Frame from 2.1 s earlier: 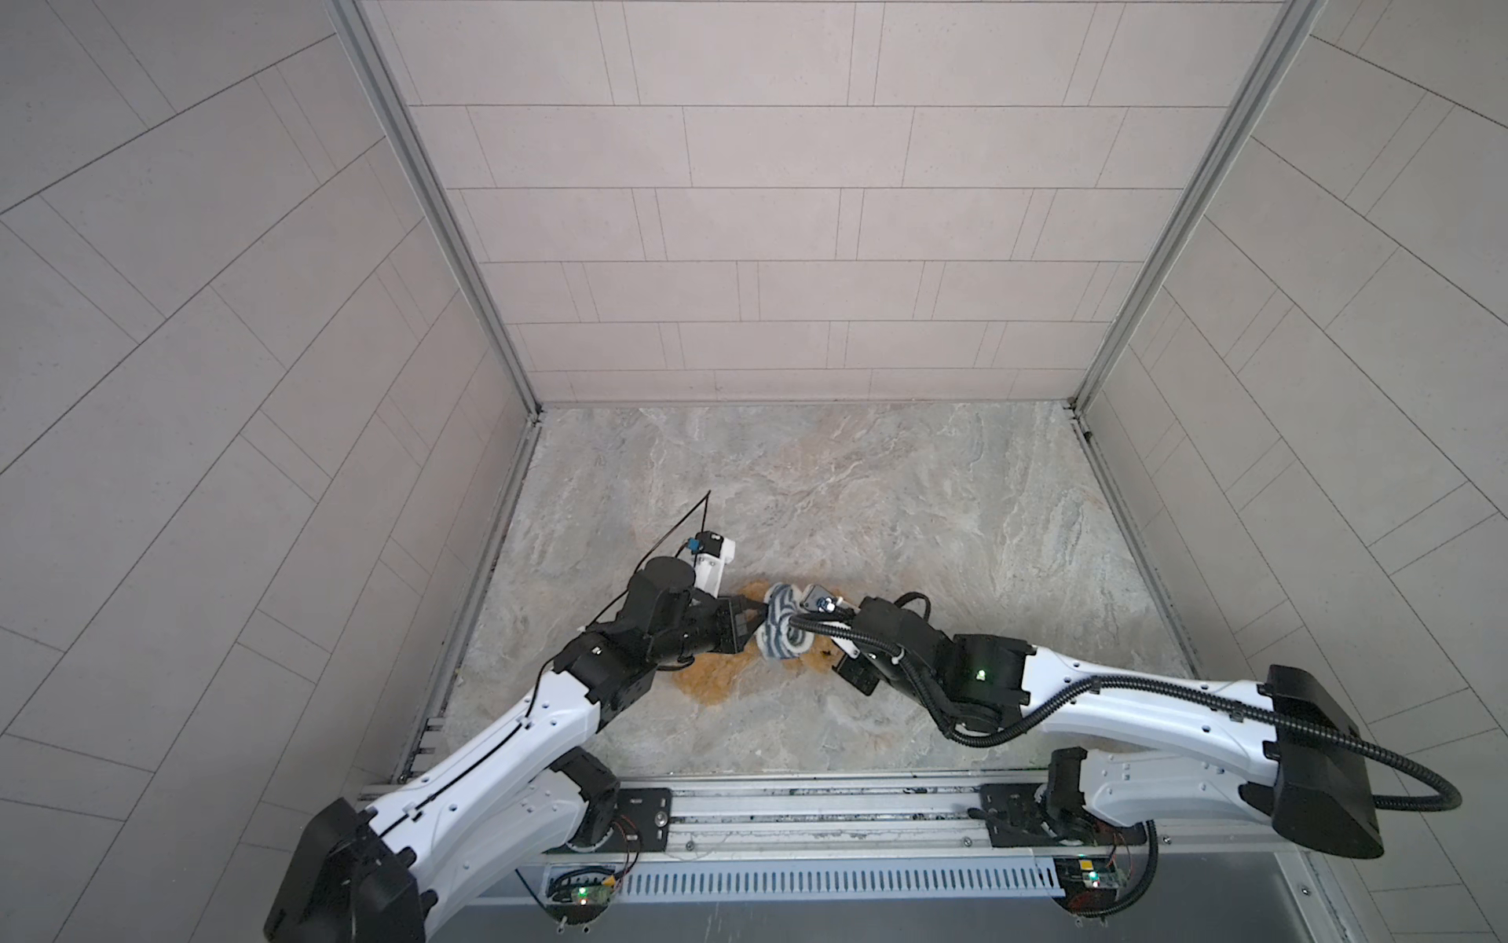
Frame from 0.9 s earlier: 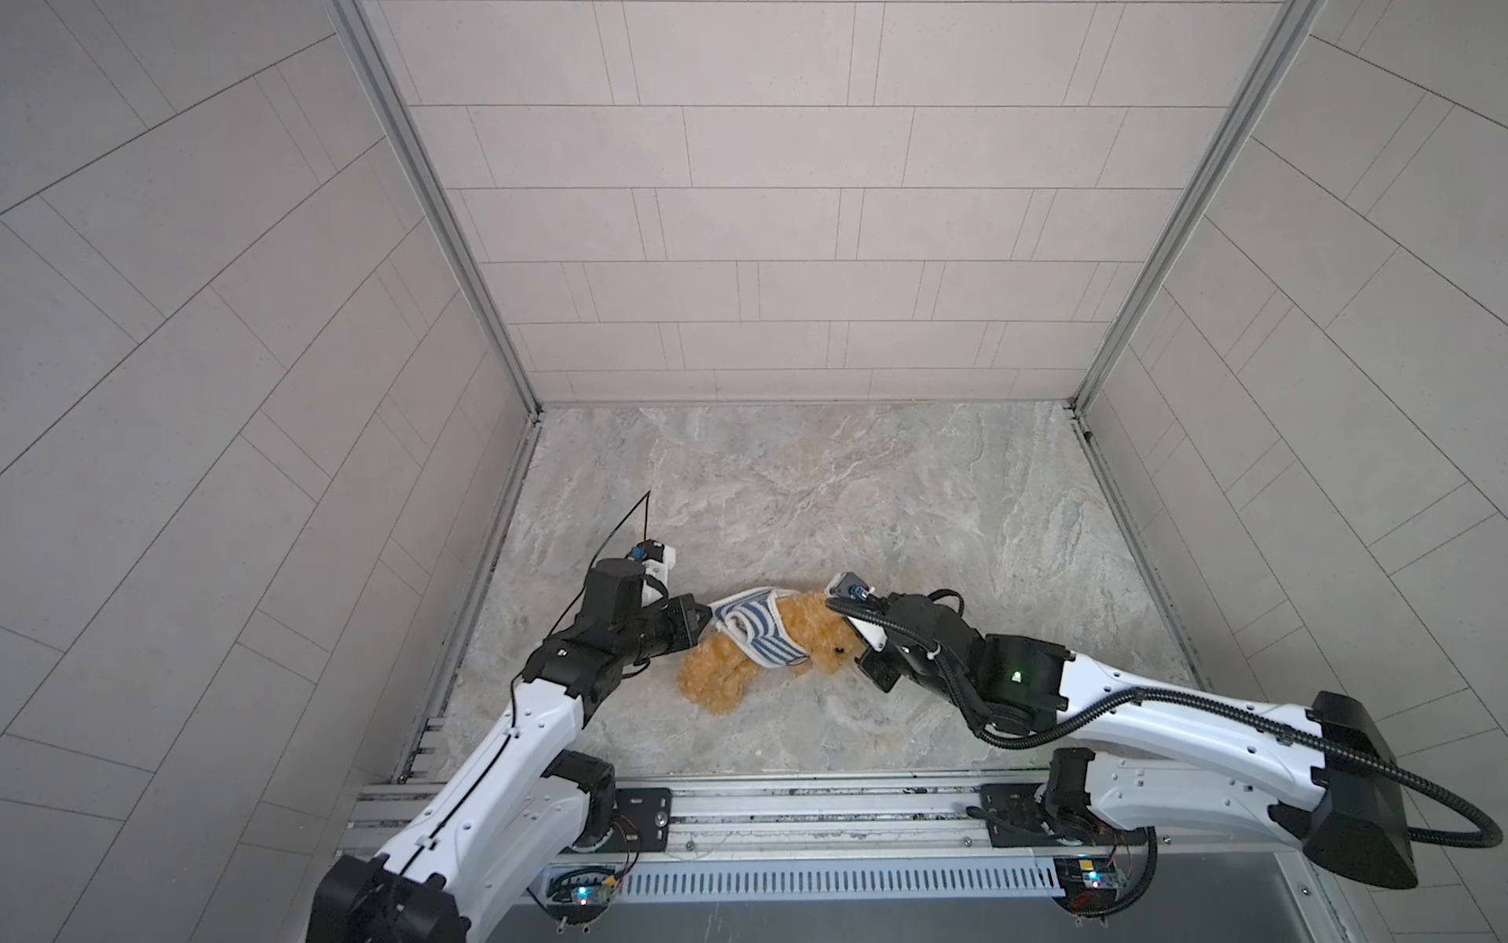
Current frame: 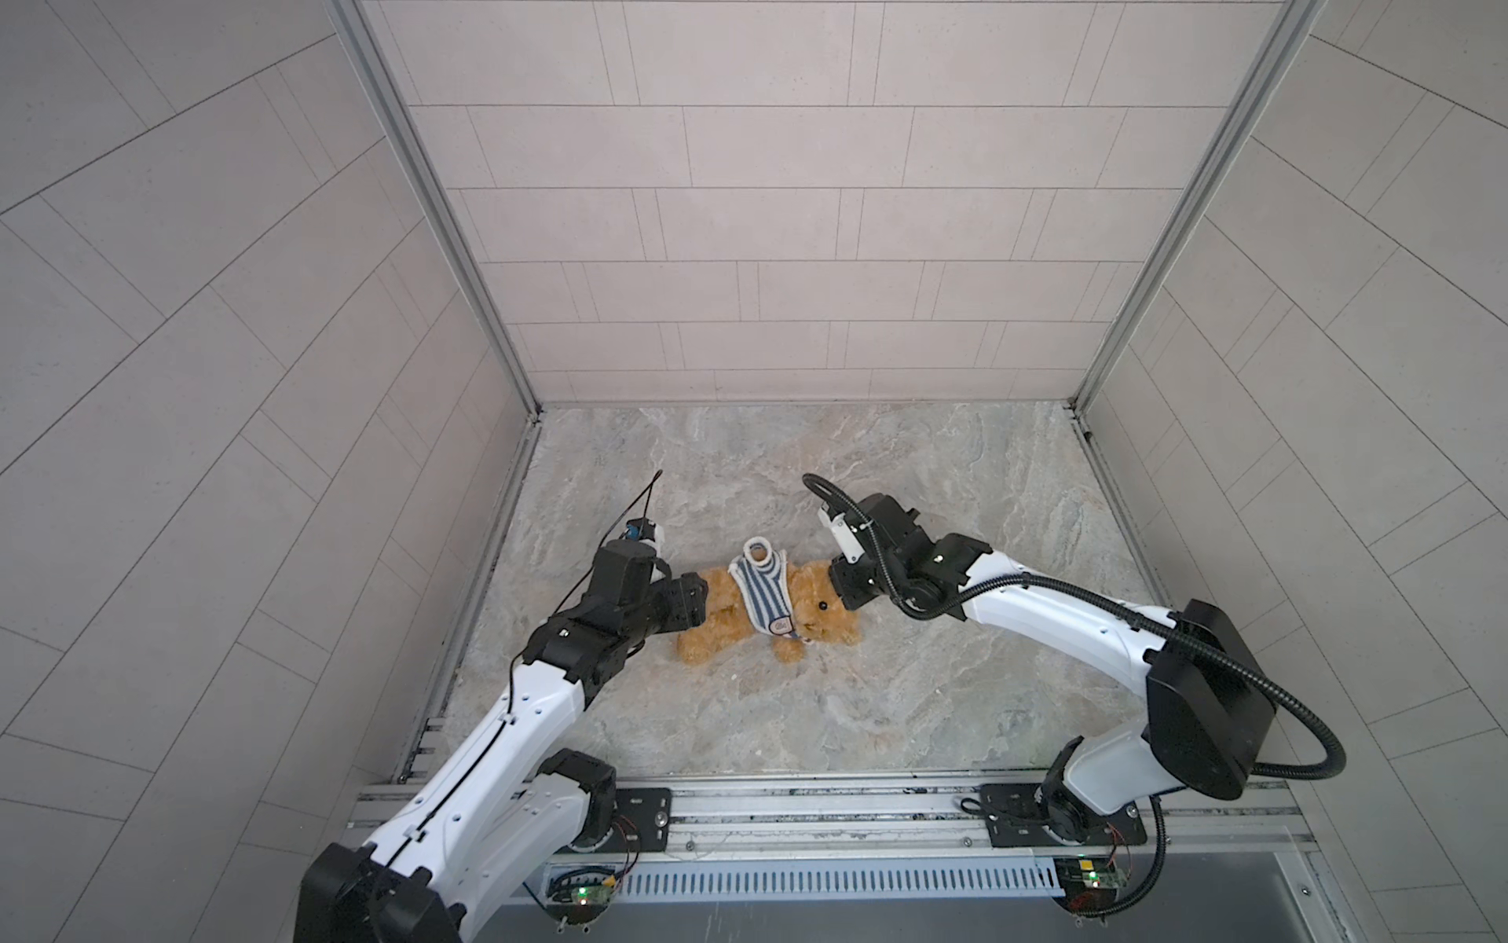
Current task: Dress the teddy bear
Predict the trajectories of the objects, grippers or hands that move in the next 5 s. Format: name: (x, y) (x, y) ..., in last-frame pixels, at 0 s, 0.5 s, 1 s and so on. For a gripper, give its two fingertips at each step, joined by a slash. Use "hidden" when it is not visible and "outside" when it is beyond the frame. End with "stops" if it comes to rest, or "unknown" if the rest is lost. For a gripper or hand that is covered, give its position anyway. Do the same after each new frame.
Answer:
brown teddy bear: (770, 608) (771, 606) (774, 605) (775, 604) (779, 589) (784, 577) (788, 570) (798, 571) (820, 580) stops
blue and white striped sweater: (763, 589) (767, 587) (770, 587) (772, 587) (777, 575) (782, 567) (785, 563) (796, 568) (814, 579) stops
left gripper: (707, 585)/(705, 613) (716, 589)/(710, 620) (733, 582)/(726, 616) (764, 572)/(757, 599) (776, 550)/(771, 576) (782, 539)/(777, 563) (783, 536)/(778, 560) (784, 545)/(778, 572) (786, 579)/(776, 610) (797, 594)/(789, 621) (812, 603)/(807, 627)
right gripper: (832, 580)/(839, 568) (840, 592)/(847, 580) (856, 621)/(865, 613) (839, 622)/(850, 613) (836, 612)/(848, 603) (834, 606)/(846, 597) (831, 599)/(843, 590) (844, 596)/(855, 589) (860, 615)/(869, 608) stops

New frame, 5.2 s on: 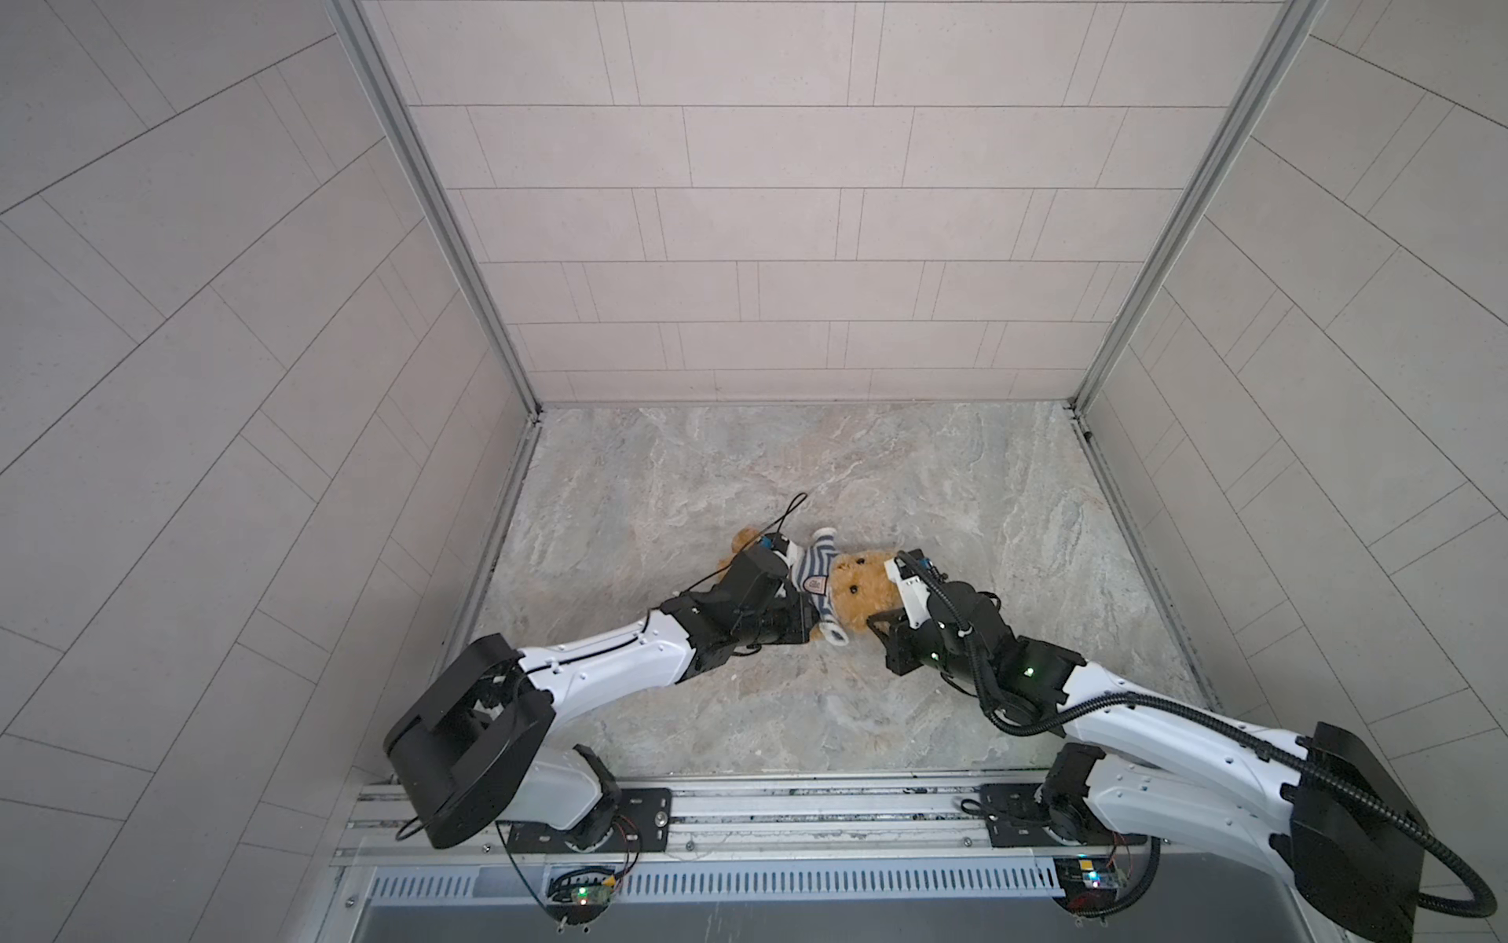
brown teddy bear: (822, 585) (833, 577) (847, 564) (851, 568) (848, 583) (845, 593) (843, 596) (844, 594) (859, 571) (848, 562) (846, 561)
blue and white striped sweater: (818, 582) (825, 573) (846, 561) (851, 567) (839, 586) (829, 599) (823, 605) (820, 605) (830, 578) (811, 569) (810, 567)
left gripper: (818, 606)/(813, 629) (819, 596)/(815, 613) (831, 582)/(826, 599) (826, 586)/(822, 601) (809, 600)/(806, 613) (795, 612)/(793, 623) (785, 620)/(783, 631) (779, 624)/(777, 633) (788, 609)/(785, 616) (802, 602)/(800, 611) (809, 589)/(807, 598)
right gripper: (867, 620)/(877, 613) (866, 620)/(875, 613) (865, 623)/(874, 616) (873, 623)/(883, 616) (887, 621)/(896, 614) (895, 619)/(905, 612) (895, 617)/(905, 610) (893, 611)/(902, 604) (883, 591)/(891, 584) (858, 581)/(865, 573) (851, 579)/(858, 572)

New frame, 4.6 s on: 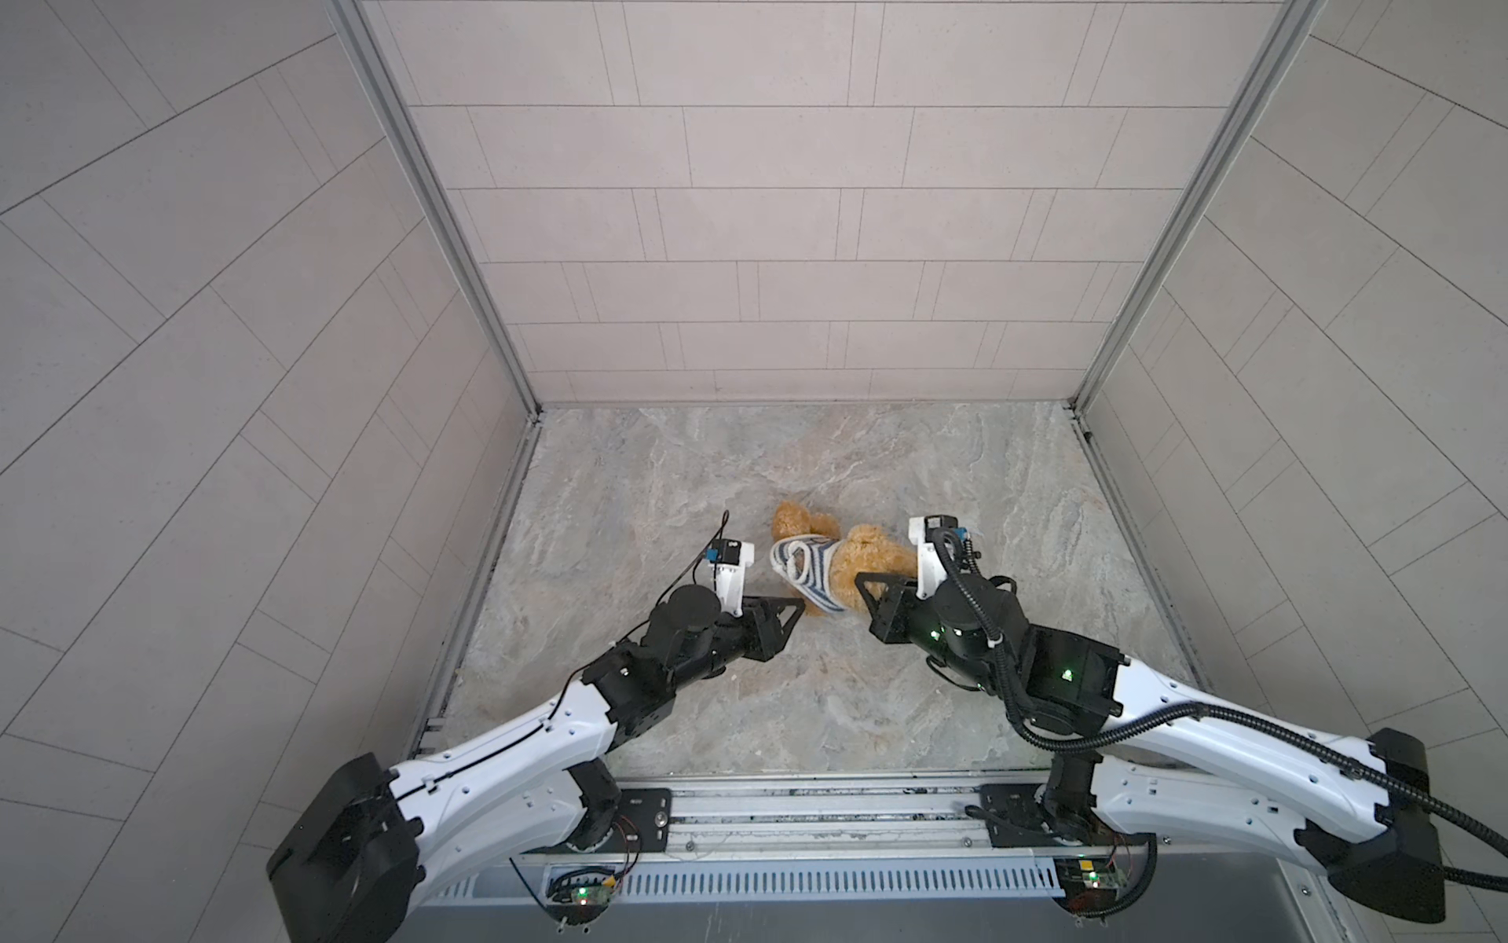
brown teddy bear: (844, 561) (846, 561) (849, 561) (852, 558) (844, 555) (832, 563) (824, 580) (824, 585) (827, 587) (834, 589) (839, 589)
blue and white striped sweater: (806, 568) (811, 567) (816, 565) (820, 559) (808, 560) (794, 573) (791, 592) (798, 600) (801, 604) (813, 604) (820, 601)
left gripper: (806, 599)/(803, 608) (810, 587)/(807, 595) (813, 576)/(811, 583) (811, 567)/(808, 574) (780, 570)/(778, 577) (763, 585)/(761, 592) (763, 612)/(761, 620) (756, 619)/(754, 629) (768, 606)/(766, 615) (787, 601)/(785, 611) (792, 601)/(789, 611)
right gripper: (853, 580)/(860, 573) (850, 579)/(857, 572) (848, 578)/(855, 571) (852, 576)/(859, 569) (865, 581)/(872, 574) (859, 587)/(866, 580) (844, 598)/(851, 591) (855, 611)/(862, 604) (862, 615)/(870, 608) (877, 620)/(884, 613) (884, 622)/(891, 613)

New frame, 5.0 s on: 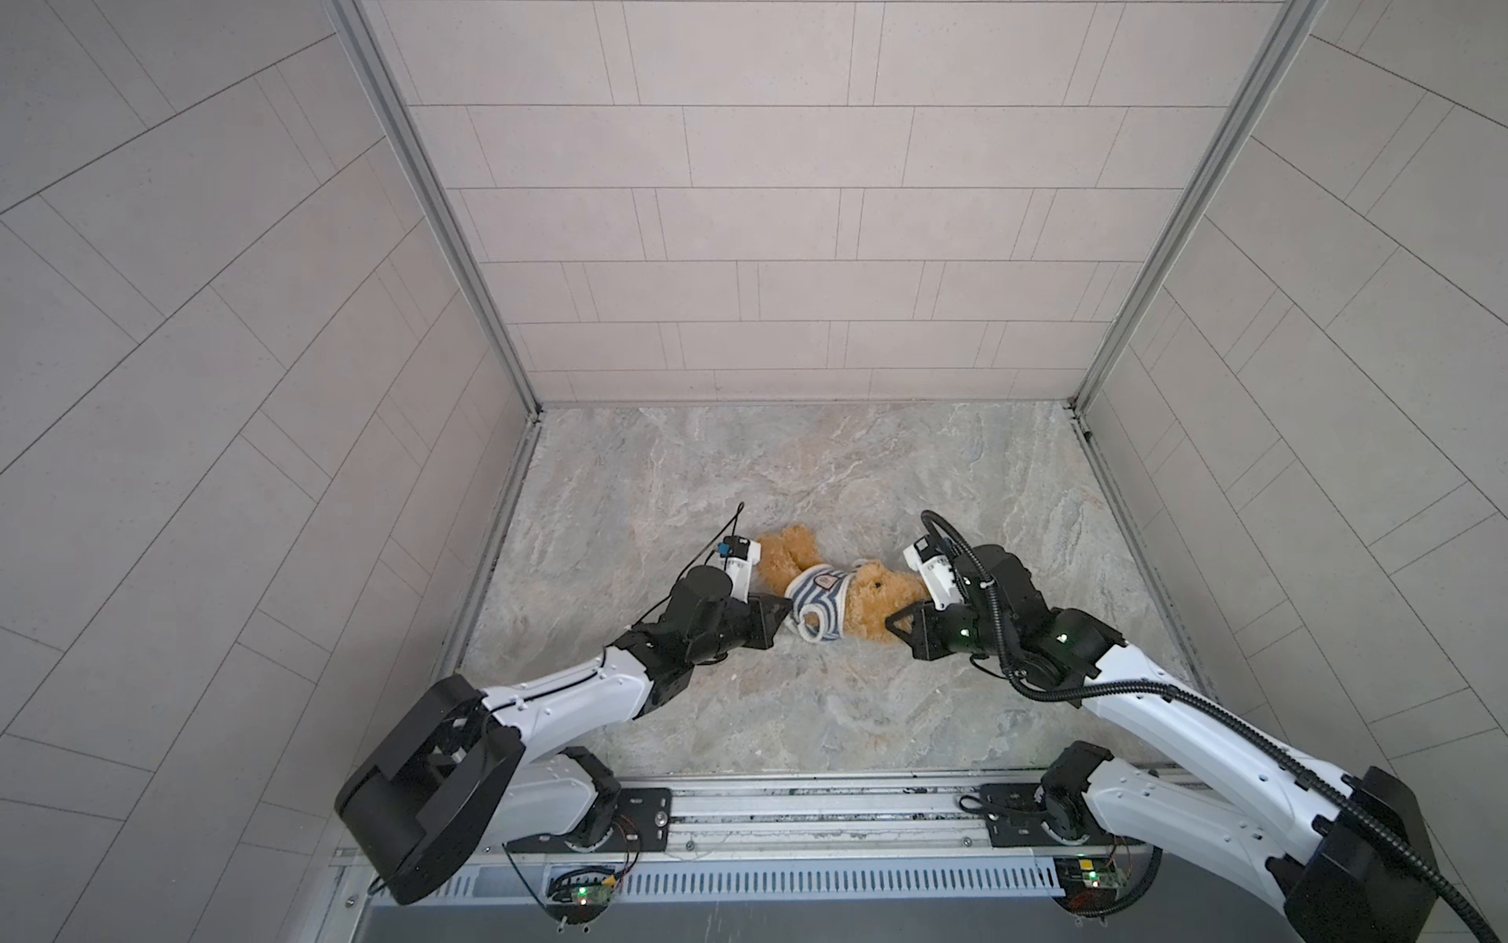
brown teddy bear: (839, 589) (842, 593) (846, 596) (850, 598) (851, 600) (851, 603) (852, 611) (849, 622) (849, 630) stops
blue and white striped sweater: (820, 601) (813, 605) (820, 607) (830, 608) (835, 610) (836, 613) (838, 620) (840, 632) stops
left gripper: (792, 601)/(789, 611) (771, 601)/(769, 611) (779, 605)/(777, 615) (798, 614)/(795, 623) (803, 622)/(801, 631) (819, 601)/(815, 613) (831, 613)/(823, 634) (836, 653)/(827, 678) (842, 669)/(831, 691) stops
right gripper: (884, 622)/(891, 613) (897, 621)/(904, 613) (908, 621)/(915, 614) (913, 624)/(920, 617) (916, 626)/(923, 619) (917, 629)/(924, 621) (915, 631)/(922, 624) (913, 613)/(920, 605) (891, 590)/(899, 582) (877, 584)/(886, 577) (877, 583)/(888, 576)

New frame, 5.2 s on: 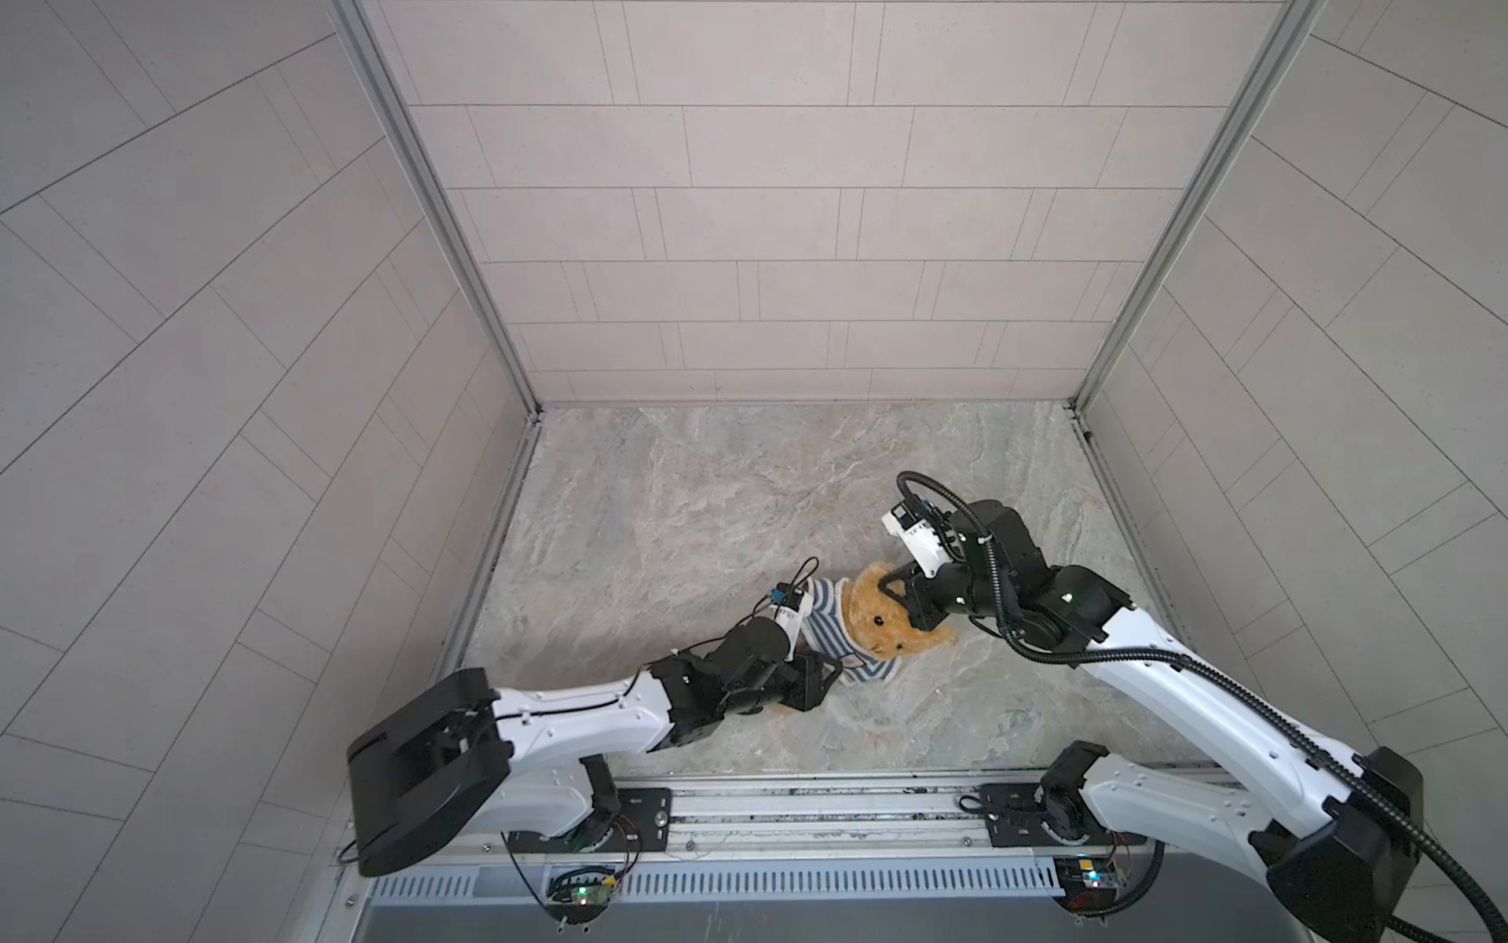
brown teddy bear: (862, 629) (843, 626) (821, 644) (817, 635) (824, 622) (832, 611) (835, 613) (839, 612) (839, 610) (839, 608) (825, 599)
left gripper: (844, 662)/(836, 677) (806, 644)/(799, 656) (778, 625)/(773, 637) (758, 626)/(753, 638) (762, 630)/(758, 642) (767, 632)/(763, 644) (761, 633)/(757, 645) (762, 623)/(760, 634) (805, 590)/(799, 607) (823, 587)/(816, 604) (810, 602)/(803, 620)
right gripper: (877, 582)/(888, 575) (864, 577)/(874, 570) (827, 581)/(839, 576) (801, 572)/(815, 569) (822, 603)/(835, 597) (789, 670)/(803, 660) (785, 674)/(798, 662) (822, 674)/(832, 661) (822, 674)/(833, 663) (802, 684)/(815, 672) (824, 681)/(837, 670)

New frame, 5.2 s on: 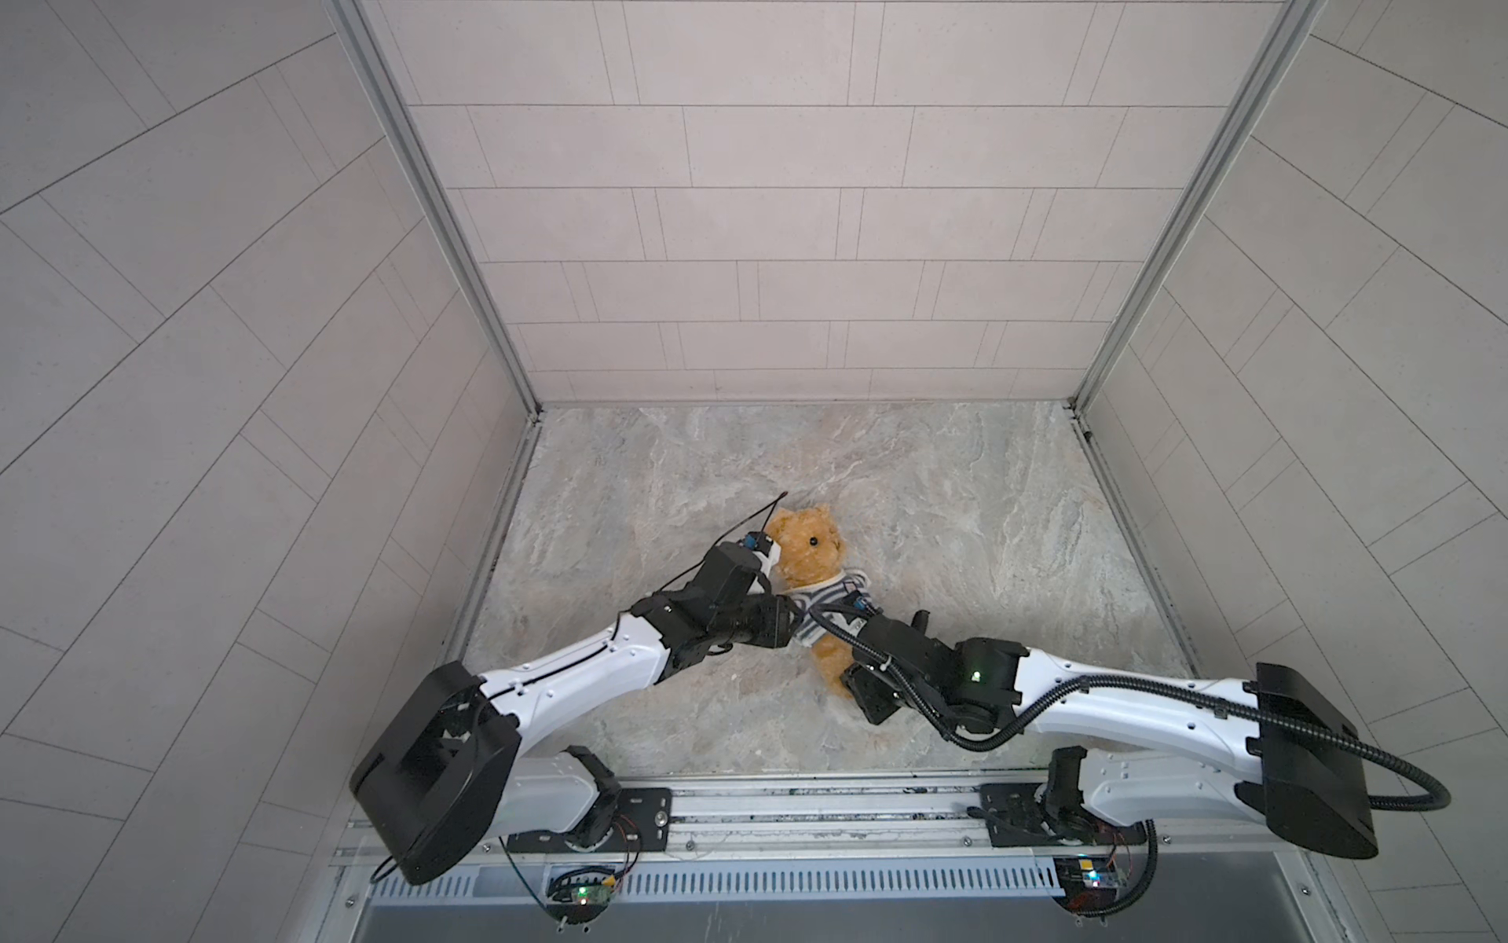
brown teddy bear: (818, 594) (814, 575) (813, 569) (817, 589) (822, 613) (822, 615) (820, 615) (823, 614) (831, 614) stops
left gripper: (803, 608)/(796, 627) (801, 624)/(796, 637) (794, 625)/(789, 635) (788, 623)/(784, 634) (784, 621)/(779, 635) (779, 632)/(774, 645) (781, 640)/(776, 655) (785, 640)/(781, 656) stops
right gripper: (839, 679)/(851, 667) (822, 654)/(836, 645) (831, 641)/(843, 631) (837, 666)/(849, 654) (840, 699)/(852, 684) (834, 705)/(848, 688) (831, 707)/(845, 691) (828, 710)/(842, 693) (849, 705)/(863, 689) (879, 691)/(893, 677) (844, 683)/(859, 671)

